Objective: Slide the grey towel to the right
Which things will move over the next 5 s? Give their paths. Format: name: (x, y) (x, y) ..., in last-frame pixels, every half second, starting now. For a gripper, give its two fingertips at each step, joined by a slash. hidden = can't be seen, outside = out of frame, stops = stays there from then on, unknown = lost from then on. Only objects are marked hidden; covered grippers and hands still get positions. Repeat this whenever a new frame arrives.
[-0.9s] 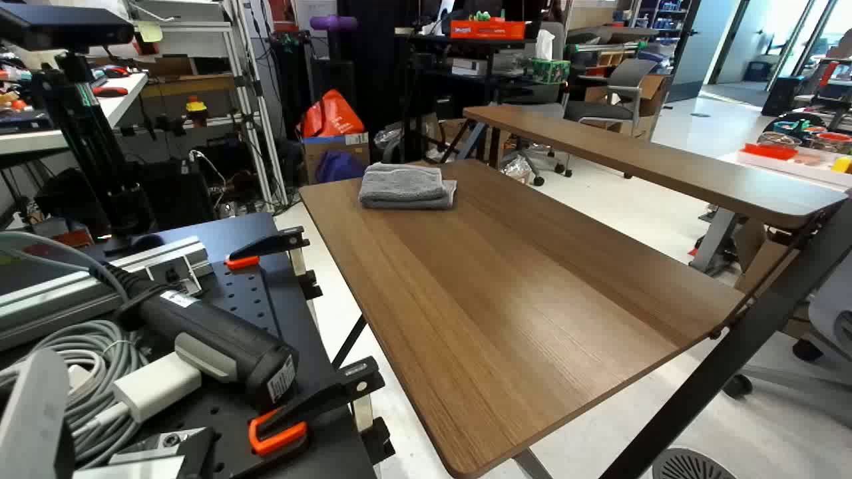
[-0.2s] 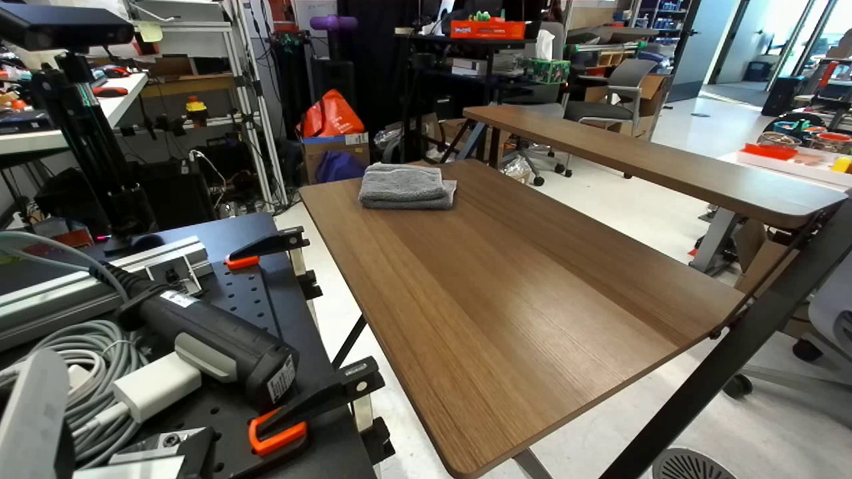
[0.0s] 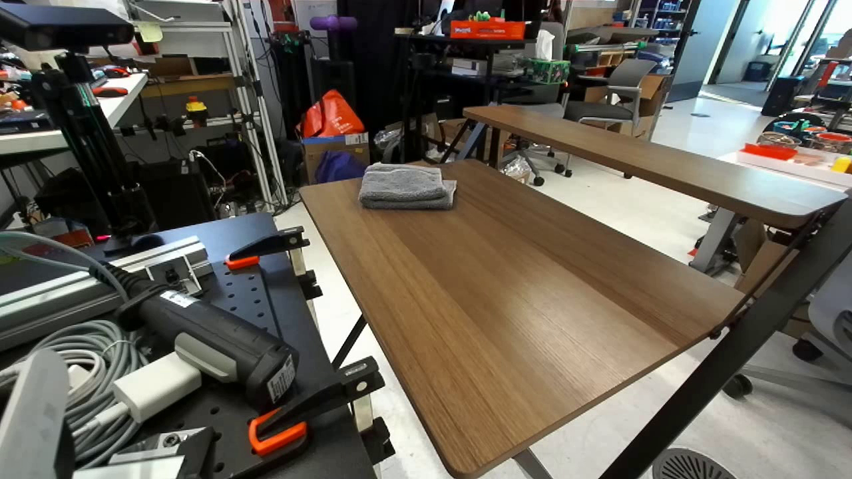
folded grey towel: (407, 188) (407, 188) (407, 188) (407, 188) (407, 188) (409, 188) (416, 195) (440, 219) (464, 249) (472, 265) (473, 266)
gripper: outside (353, 34)/(332, 27) (375, 104)/(354, 96) (396, 144)/(374, 133) (402, 165)/(380, 153) (406, 183)/(384, 170) (413, 194)/(392, 179) (436, 212)/(418, 194) (460, 248)/(447, 221) (483, 276)/(477, 238) (478, 251)/(470, 213)

